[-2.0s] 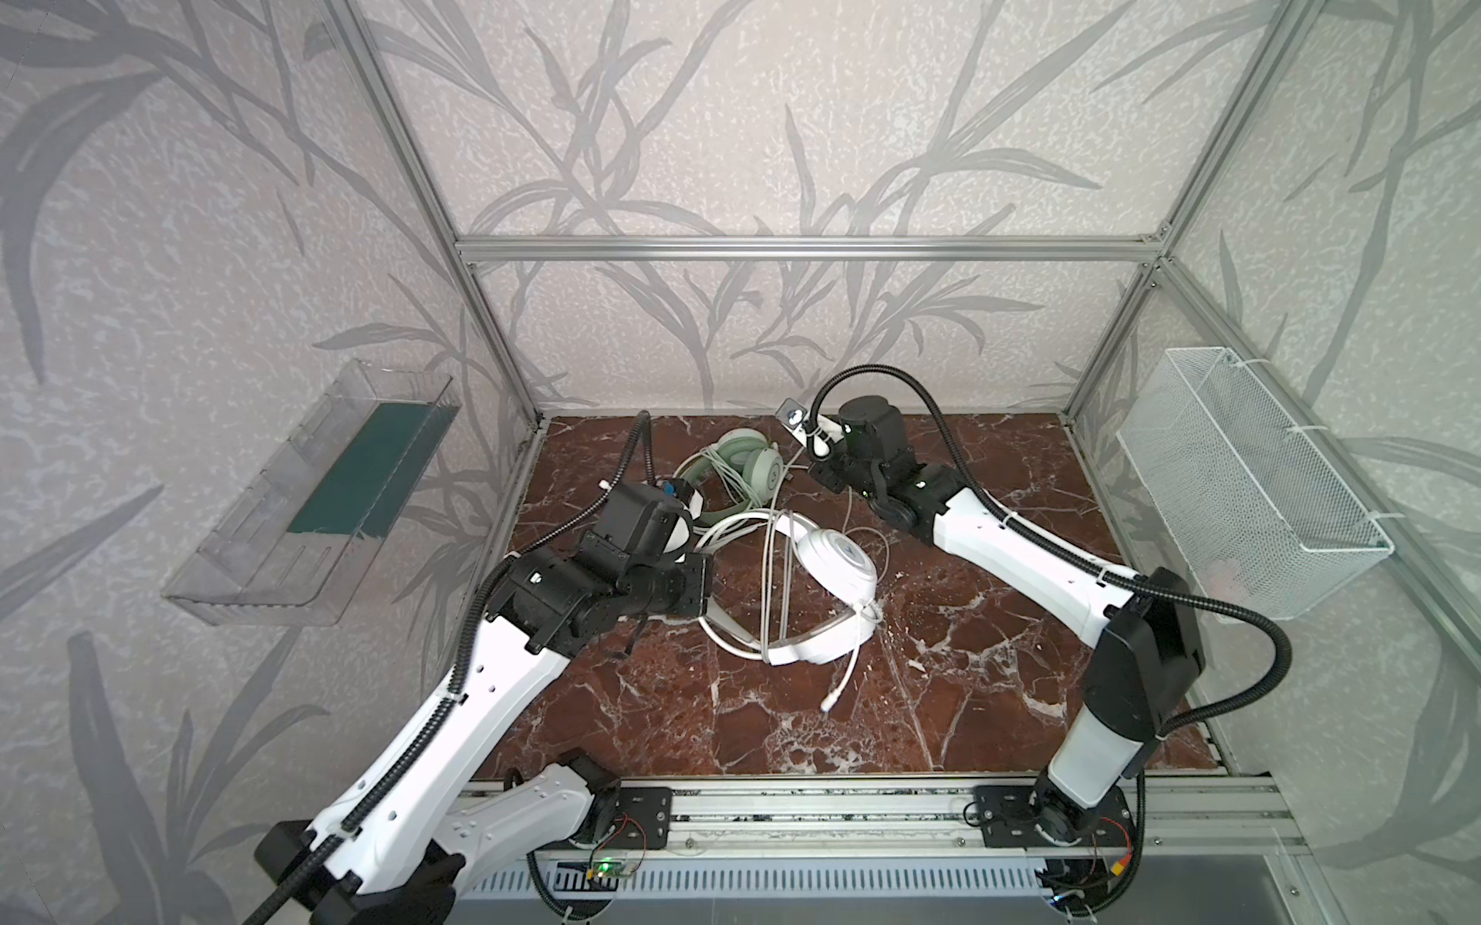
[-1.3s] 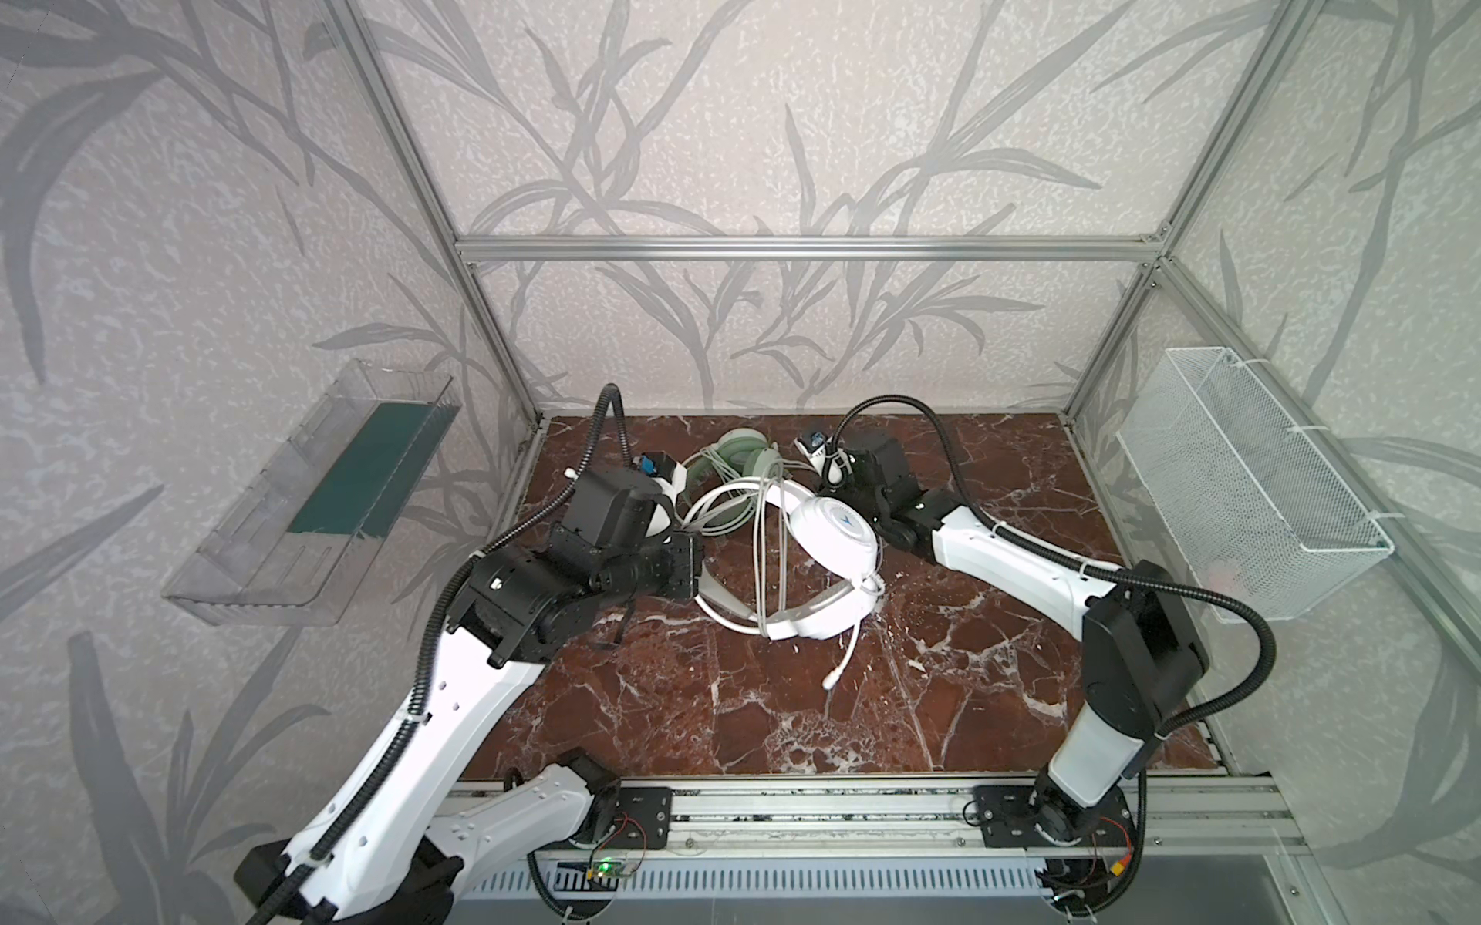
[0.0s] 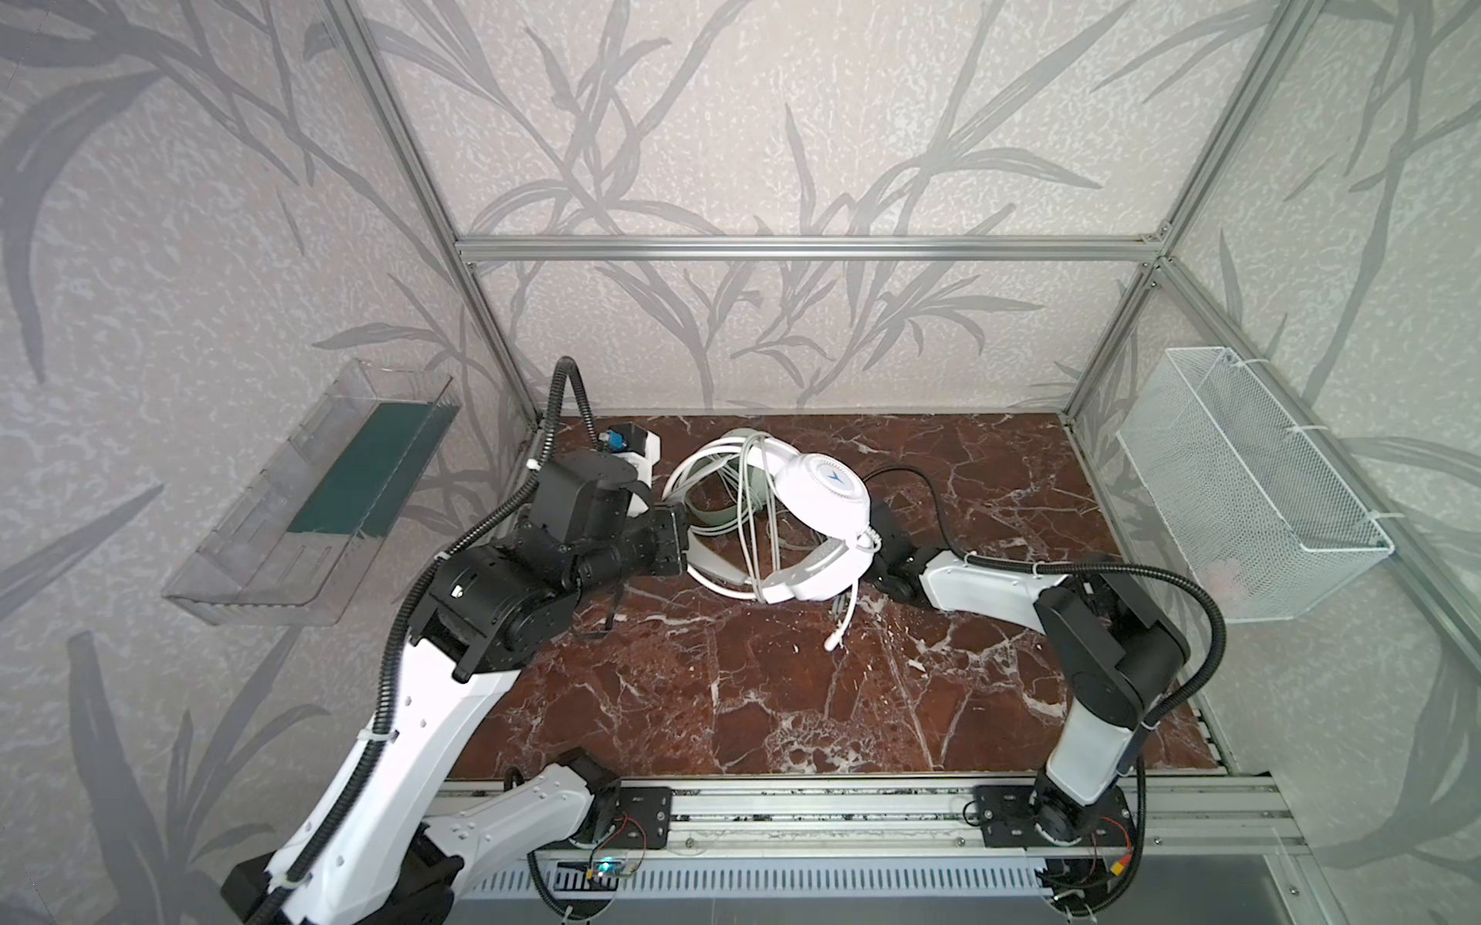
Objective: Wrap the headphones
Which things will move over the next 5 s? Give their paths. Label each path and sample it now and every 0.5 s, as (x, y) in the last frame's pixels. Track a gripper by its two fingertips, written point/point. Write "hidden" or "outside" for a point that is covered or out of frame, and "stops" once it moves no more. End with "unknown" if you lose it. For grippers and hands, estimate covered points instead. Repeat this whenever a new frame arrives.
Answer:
white wired headphones: (780, 520) (780, 518) (780, 516) (764, 510) (743, 502) (730, 496) (721, 492) (717, 490) (724, 481) (724, 474) (714, 487)
left gripper: (690, 518)/(678, 534) (690, 516)/(678, 533) (690, 514)/(678, 532) (677, 512)/(665, 529) (662, 510)/(649, 525) (652, 508)/(638, 522) (647, 502)/(635, 517) (646, 499)/(634, 516) (655, 504)/(643, 520) (655, 499)/(643, 516) (646, 510)/(634, 526)
right gripper: (815, 536)/(817, 543) (809, 536)/(812, 543) (804, 536)/(806, 543) (799, 561)/(800, 568) (794, 592)/(793, 599) (789, 624)/(787, 630) (778, 654)/(775, 661) (768, 671)/(766, 678) (747, 664)/(745, 671) (761, 622)/(759, 629) (760, 666)/(758, 673)

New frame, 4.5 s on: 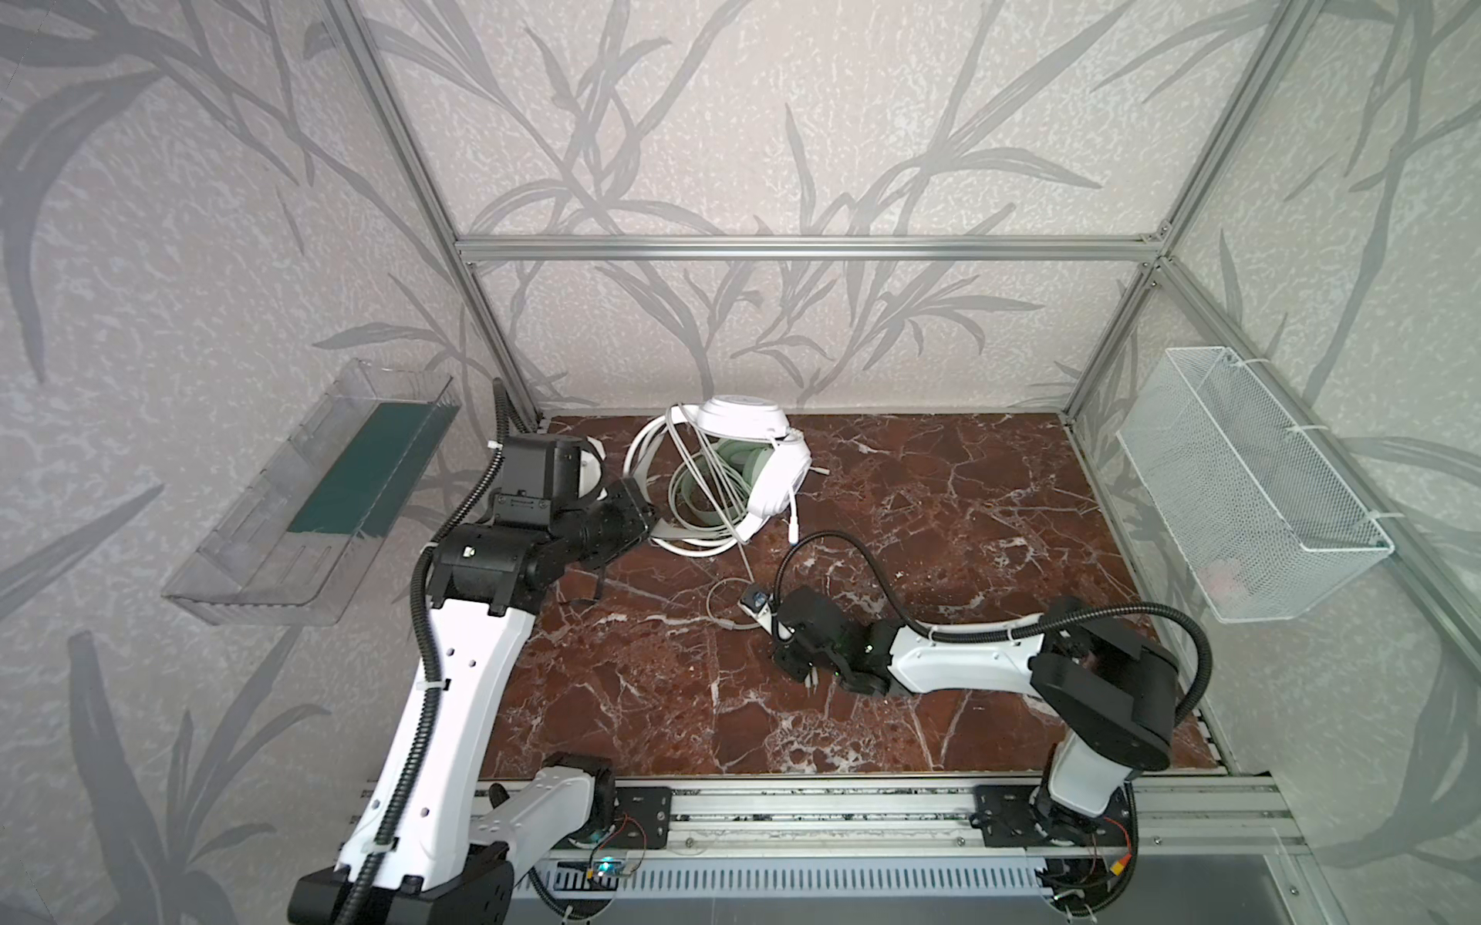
white wired headphones: (724, 474) (714, 487) (707, 502) (710, 528) (716, 548) (723, 557) (728, 559) (735, 562) (741, 568) (744, 584) (746, 605)
left gripper: (655, 499)/(643, 516) (646, 510)/(634, 526) (640, 522)/(629, 538) (648, 544)/(636, 559) (656, 562)/(644, 576) (664, 569)/(650, 583) (668, 569)/(654, 583) (673, 571)/(659, 585) (677, 574)/(663, 588) (681, 586)/(668, 600) (687, 602)/(675, 616)
right gripper: (761, 622)/(759, 629) (760, 666)/(758, 673) (757, 696)/(754, 703) (745, 673)/(743, 680) (731, 644)/(728, 651) (708, 612)/(703, 619) (697, 574)/(693, 581) (697, 549)/(692, 556) (700, 546)/(695, 553) (713, 561)/(708, 568) (732, 586)/(727, 593)

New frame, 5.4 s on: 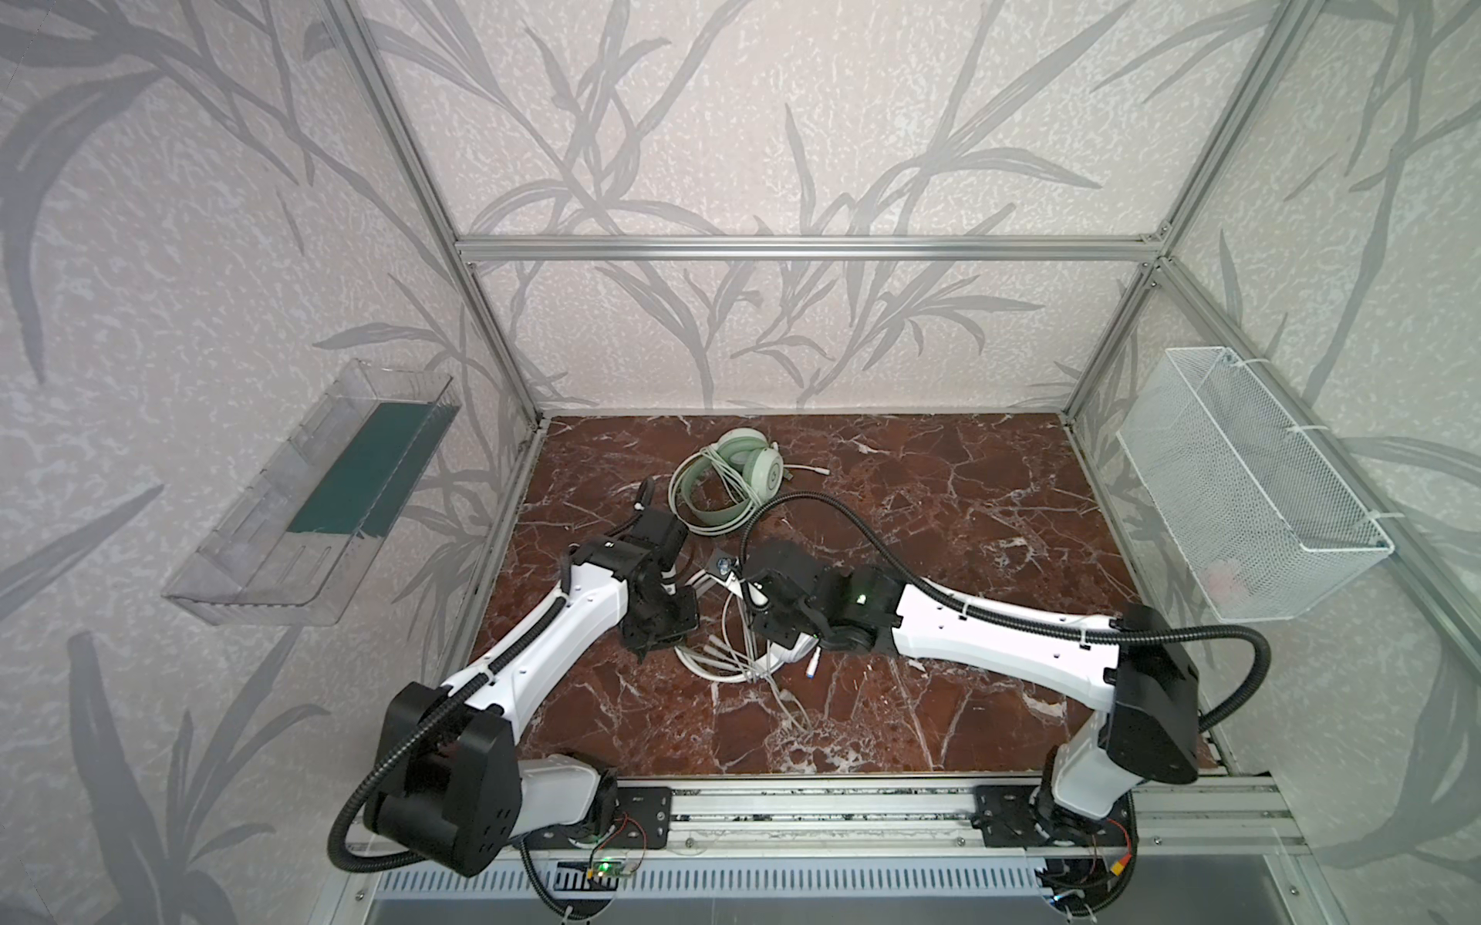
white wired headphones: (747, 622) (750, 623) (753, 624) (756, 572) (751, 517) (747, 496) (747, 487) (749, 483) (750, 480) (749, 469) (746, 455)
left gripper: (692, 615)/(680, 629) (694, 615)/(682, 629) (697, 615)/(683, 629) (688, 572)/(676, 586) (671, 524)/(660, 541) (662, 504)/(650, 522) (659, 496)/(648, 514) (661, 492)/(649, 511) (662, 489)/(650, 507) (661, 480)/(649, 498) (660, 465)/(649, 483)
right gripper: (747, 606)/(743, 613) (767, 641)/(761, 651) (783, 683)/(775, 699) (782, 721)/(774, 743) (760, 714)/(752, 735) (735, 692)/(726, 711) (727, 661)/(716, 680) (755, 624)/(740, 648) (763, 602)/(745, 630) (758, 607)/(745, 625) (758, 638)/(754, 645)

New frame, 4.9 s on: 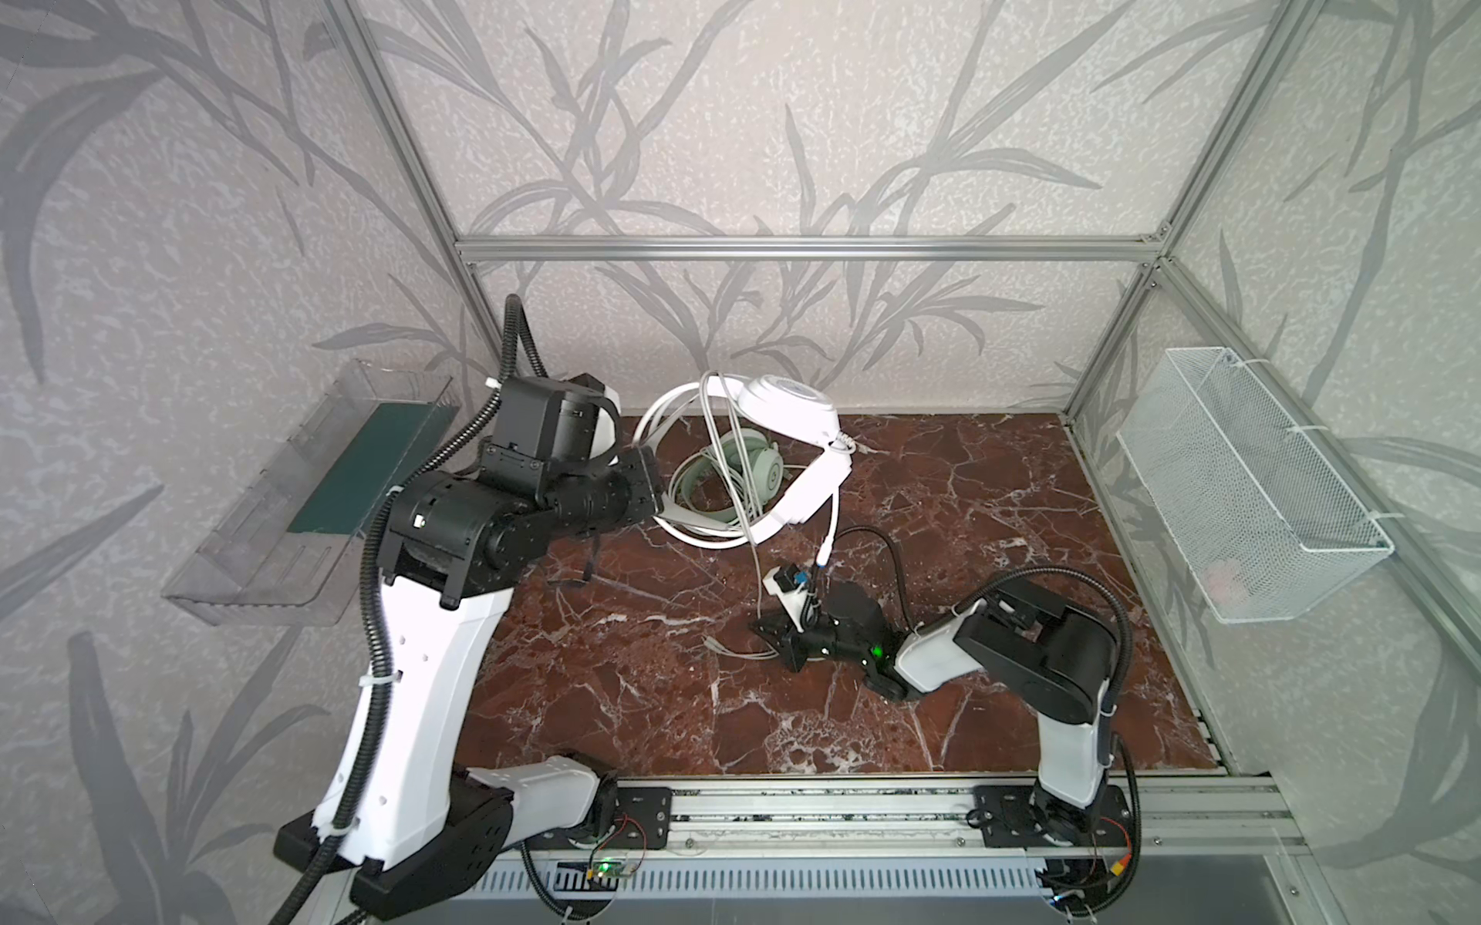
white wired headphones: (747, 458) (741, 447) (733, 452) (749, 516) (766, 578) (780, 602) (792, 604) (802, 610) (800, 630) (792, 646) (800, 621)
left gripper: (659, 469)/(648, 488) (662, 454)/(650, 471) (664, 459)/(652, 475) (686, 514)/(673, 528) (706, 572)/(690, 585) (717, 600)/(700, 612) (724, 606)/(708, 618) (730, 613)/(714, 624) (724, 623)/(709, 636) (709, 625)/(696, 641) (709, 600)/(697, 616)
right gripper: (759, 620)/(754, 627) (755, 689)/(752, 696) (756, 726)/(754, 733) (770, 689)/(768, 696) (772, 602)/(768, 609) (772, 544)/(769, 551) (778, 514)/(780, 521) (786, 500)/(791, 506) (791, 506)/(797, 513) (791, 513)/(794, 520) (812, 544)/(814, 552)

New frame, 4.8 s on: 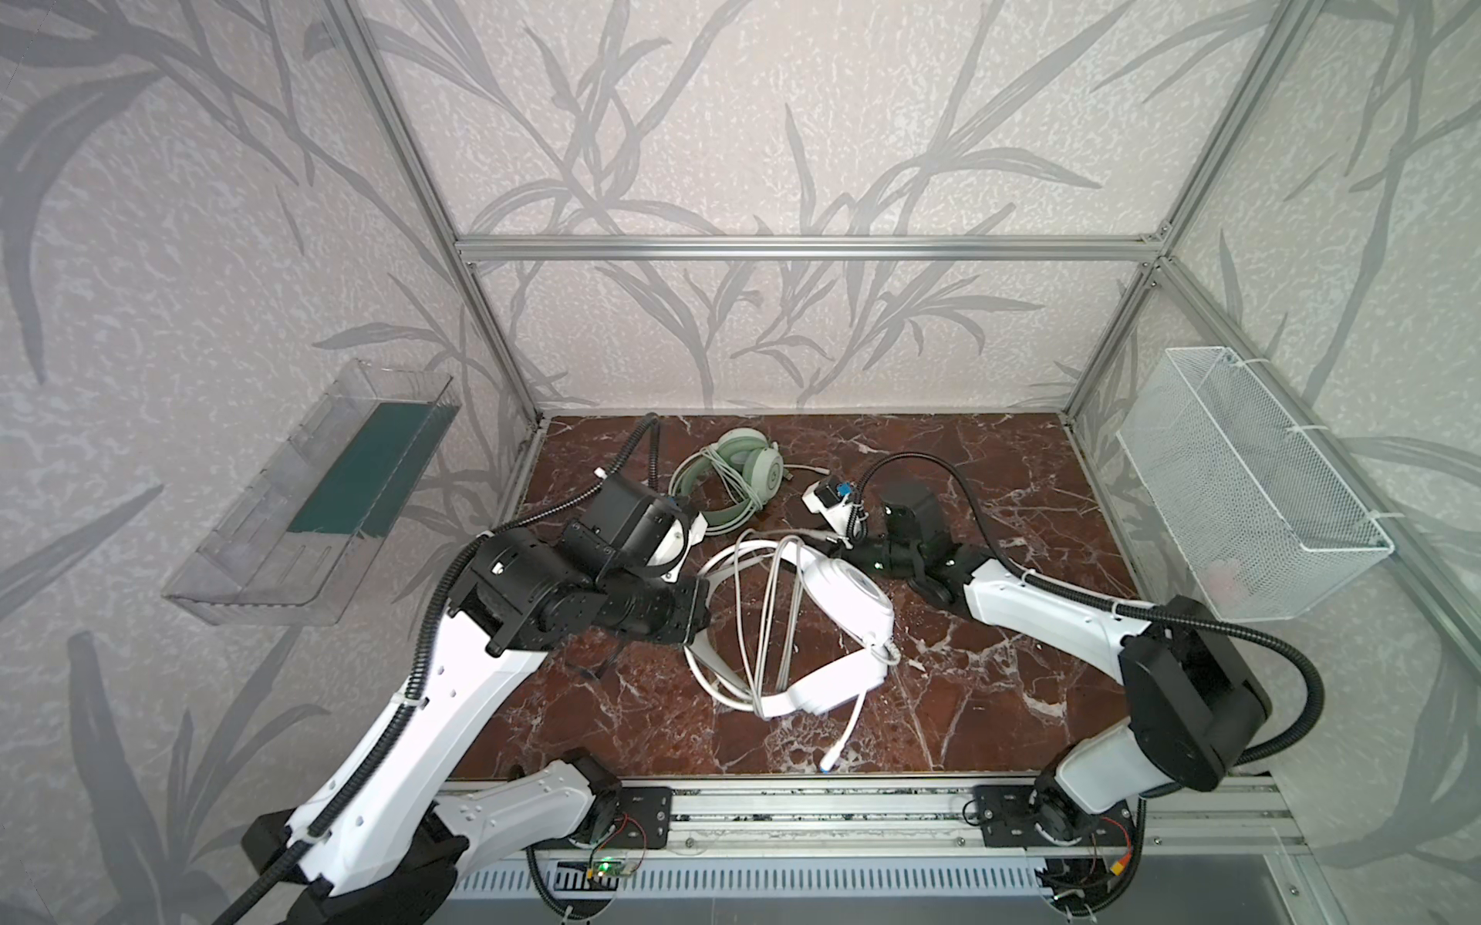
white wired headphones: (798, 629) (804, 609) (808, 604) (812, 599) (812, 601) (810, 604) (808, 606) (808, 604) (802, 583) (778, 544) (761, 523)
left gripper: (706, 608)/(694, 624) (714, 589)/(702, 605) (719, 585)/(708, 601) (724, 580)/(713, 597) (722, 583)/(710, 599) (720, 585)/(708, 601) (717, 587)/(706, 604) (716, 586)/(704, 602) (704, 566)/(694, 583) (677, 533)/(668, 551) (664, 517)/(655, 535)
right gripper: (801, 539)/(803, 546) (825, 557)/(825, 566) (820, 580)/(820, 589) (815, 604)/(815, 613) (831, 604)/(831, 615) (838, 590)/(838, 604) (824, 580)/(817, 597) (819, 577)/(812, 593) (820, 577)/(815, 589) (833, 598)/(830, 607) (868, 595)/(865, 602)

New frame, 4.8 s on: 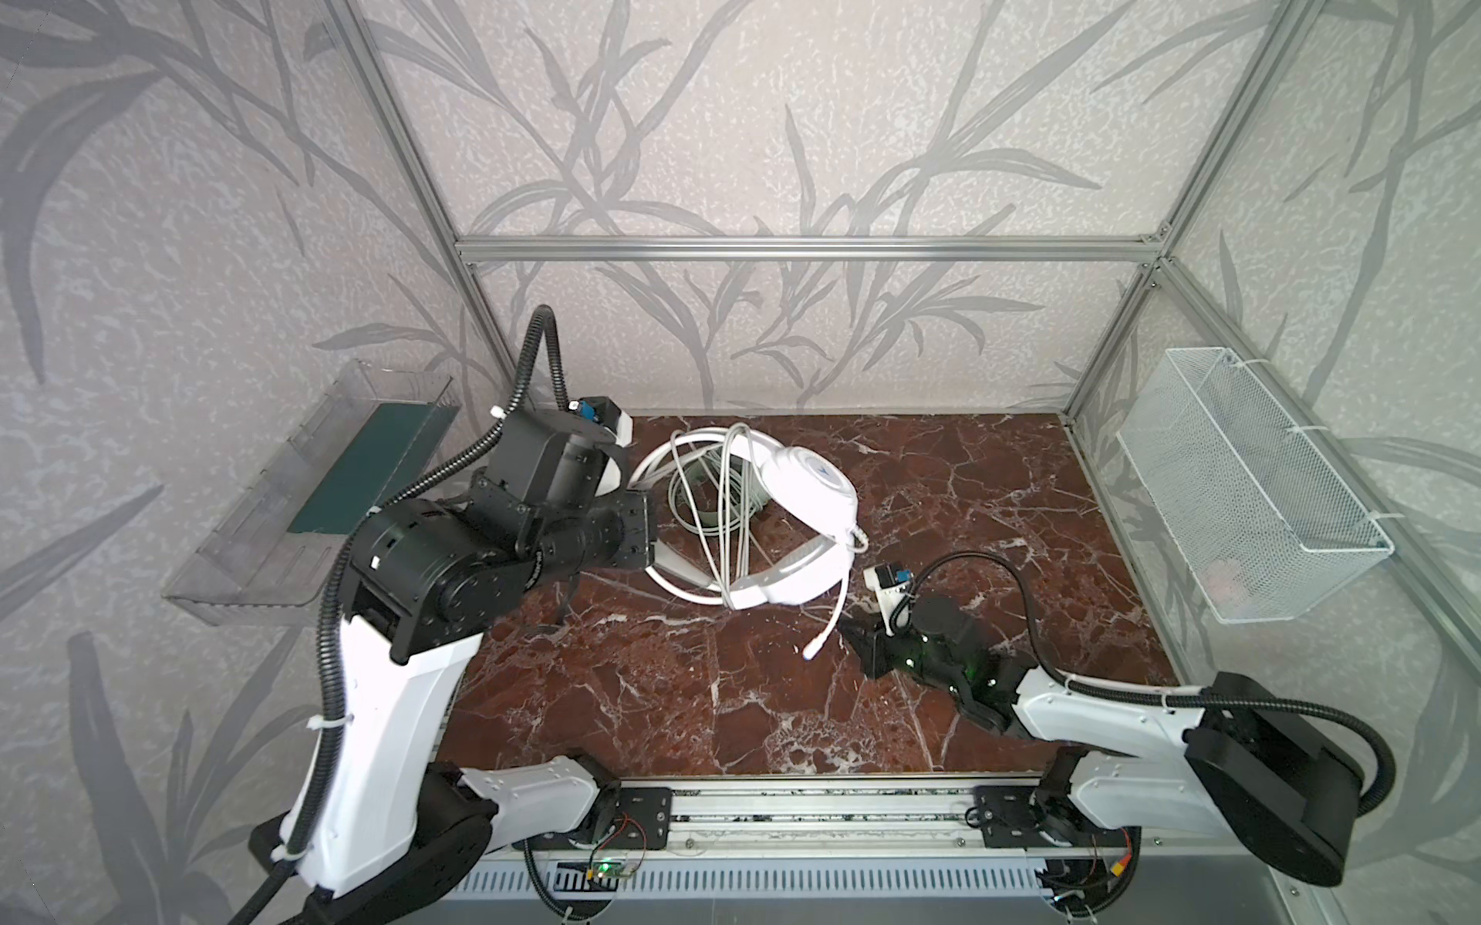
white wired headphones: (754, 518) (772, 530) (782, 547) (782, 572) (782, 579) (765, 504) (749, 435) (743, 419) (740, 416) (748, 430) (778, 479)
left gripper: (655, 513)/(646, 532) (678, 523)/(669, 541) (693, 538)/(683, 554) (695, 560)/(684, 576) (695, 565)/(685, 581) (679, 501)/(668, 517) (677, 438)/(665, 453) (683, 423)/(671, 437) (683, 423)/(671, 437) (690, 442)/(679, 456) (718, 485)/(704, 499)
right gripper: (842, 622)/(840, 629) (906, 556)/(902, 563) (953, 465)/(948, 472) (975, 338)/(968, 345) (956, 327)/(949, 334) (896, 438)/(890, 445) (861, 530)/(856, 536) (844, 573)/(839, 580) (824, 608)/(819, 615) (799, 647)/(794, 654) (783, 595)/(778, 602)

